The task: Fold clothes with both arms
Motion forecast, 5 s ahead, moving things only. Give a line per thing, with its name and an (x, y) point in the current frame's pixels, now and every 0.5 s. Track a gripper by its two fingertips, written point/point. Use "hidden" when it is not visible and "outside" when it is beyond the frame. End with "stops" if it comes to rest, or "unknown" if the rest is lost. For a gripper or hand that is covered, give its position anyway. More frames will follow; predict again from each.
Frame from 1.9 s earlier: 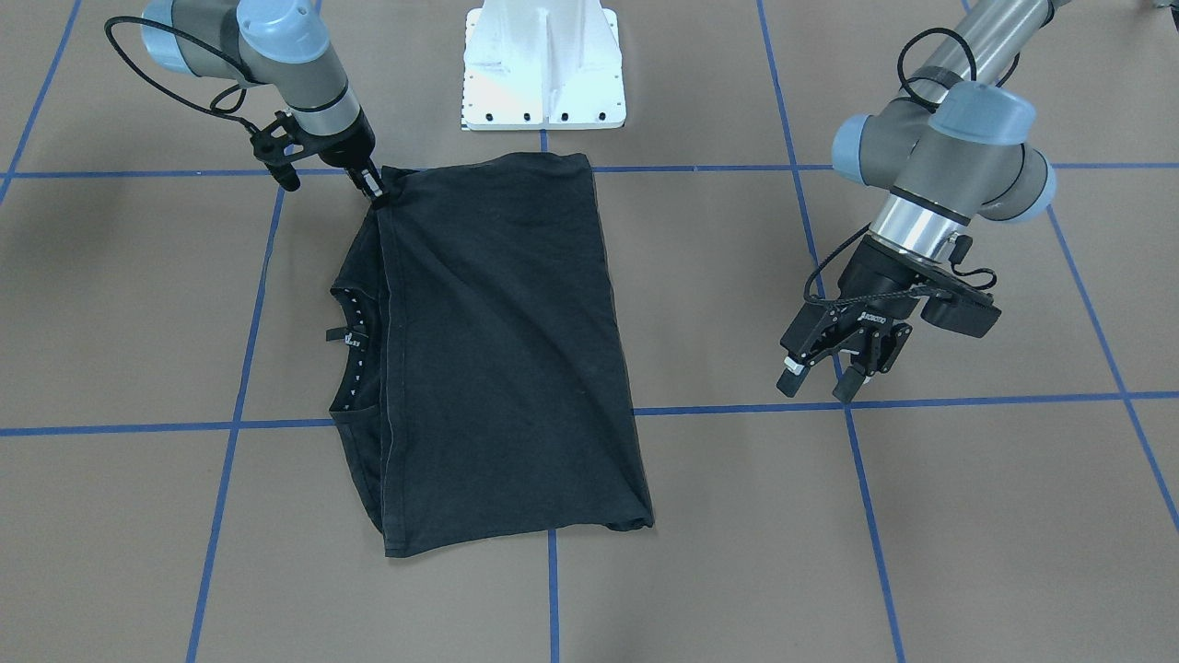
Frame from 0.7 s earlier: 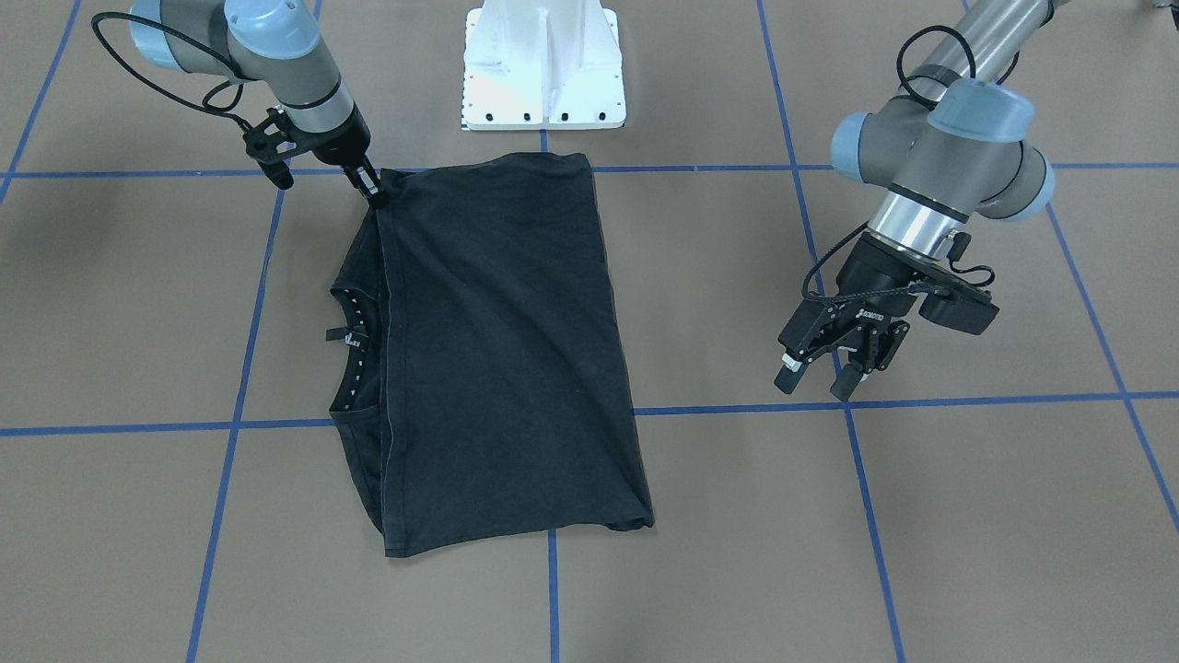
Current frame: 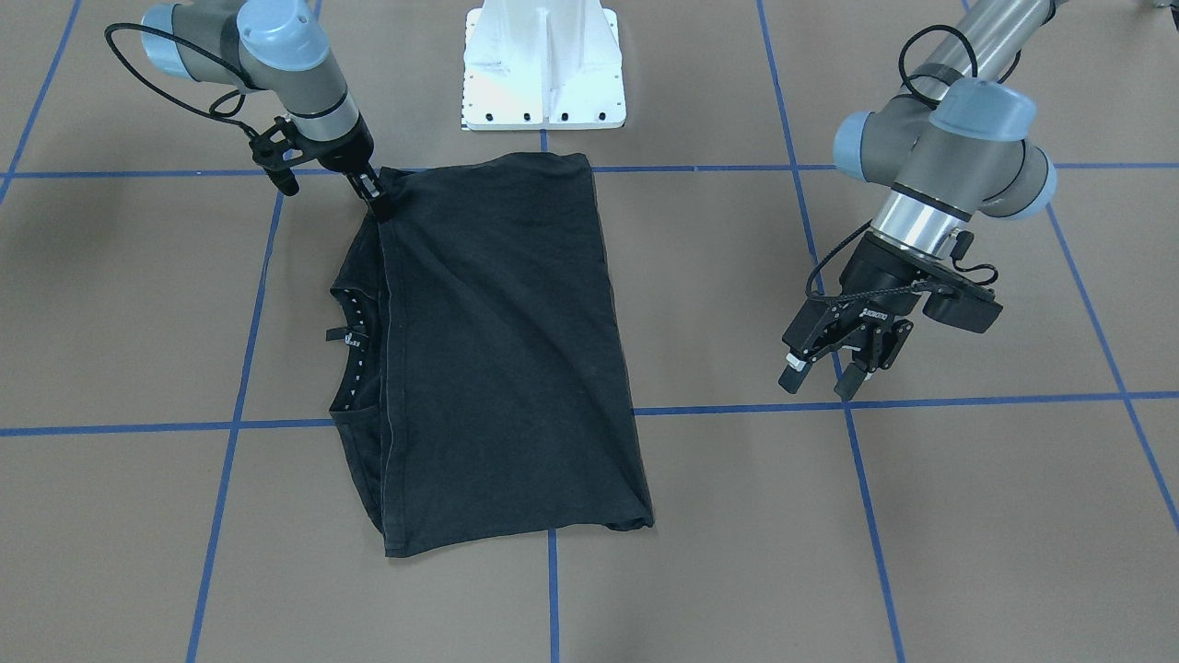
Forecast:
robot's left gripper: (839, 397)/(787, 390) (839, 397)/(787, 390) (837, 395)/(785, 387) (722, 319)/(682, 309) (634, 208)/(604, 204) (612, 159)/(582, 161) (607, 157)/(580, 159) (592, 159)/(566, 162) (590, 160)/(564, 164) (586, 162)/(567, 165) (577, 154)/(577, 154)
robot's right gripper: (385, 220)/(367, 195) (384, 219)/(371, 201) (380, 208)/(379, 207) (380, 204)/(379, 202) (383, 201)/(382, 199) stops

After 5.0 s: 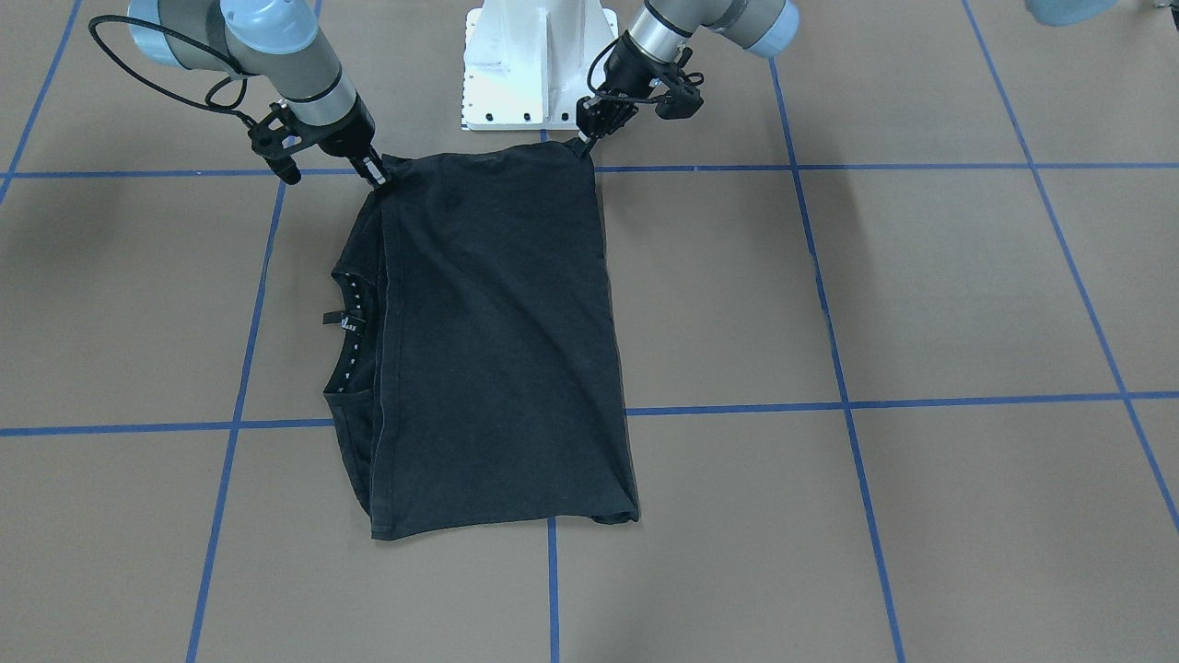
black T-shirt: (484, 343) (487, 364) (489, 385) (492, 406) stops
robot's left gripper: (576, 155)/(576, 155) (581, 118)/(580, 118) (587, 198)/(587, 198) (605, 374)/(605, 374) (657, 475)/(627, 491) (692, 477)/(641, 498) (860, 435)/(794, 427) (1133, 361)/(1046, 336) outside/(1166, 272) outside outside
robot's right gripper: (386, 194)/(384, 192) (382, 185)/(381, 184) (380, 267)/(379, 265) (380, 409)/(378, 406) (373, 504)/(339, 467) (380, 514)/(328, 465) (240, 495)/(166, 477) outside outside outside outside

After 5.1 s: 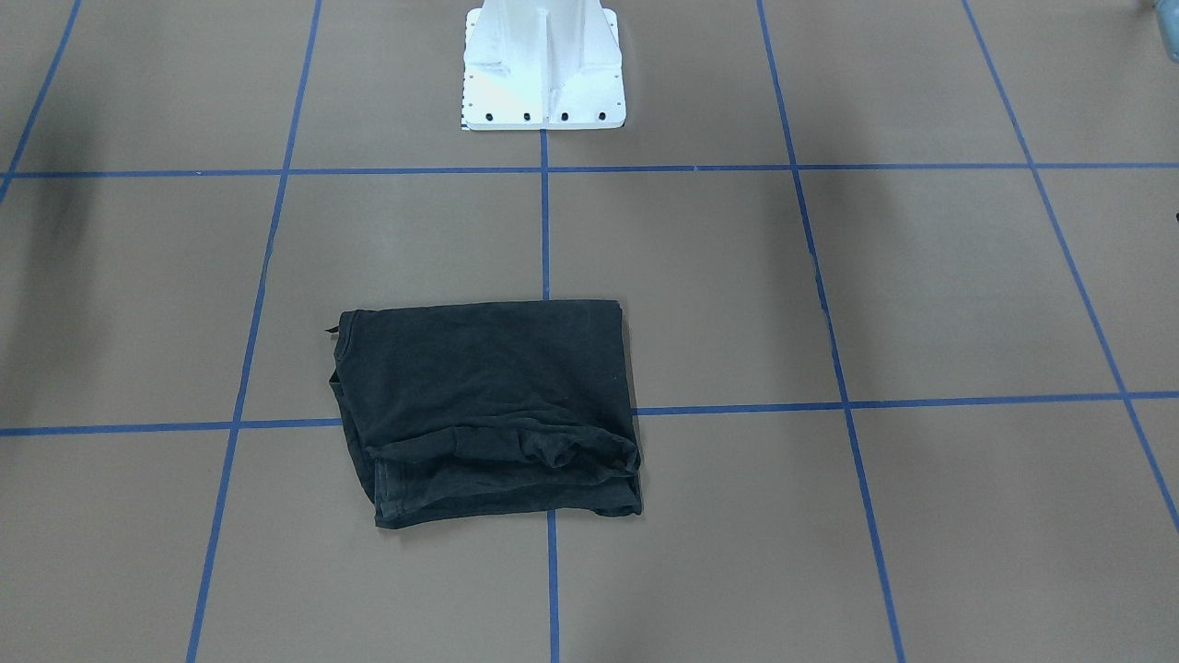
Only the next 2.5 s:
robot's left gripper: outside outside/(1168, 210) outside/(1163, 203) outside/(1159, 194) outside/(1167, 197) outside/(1175, 205)

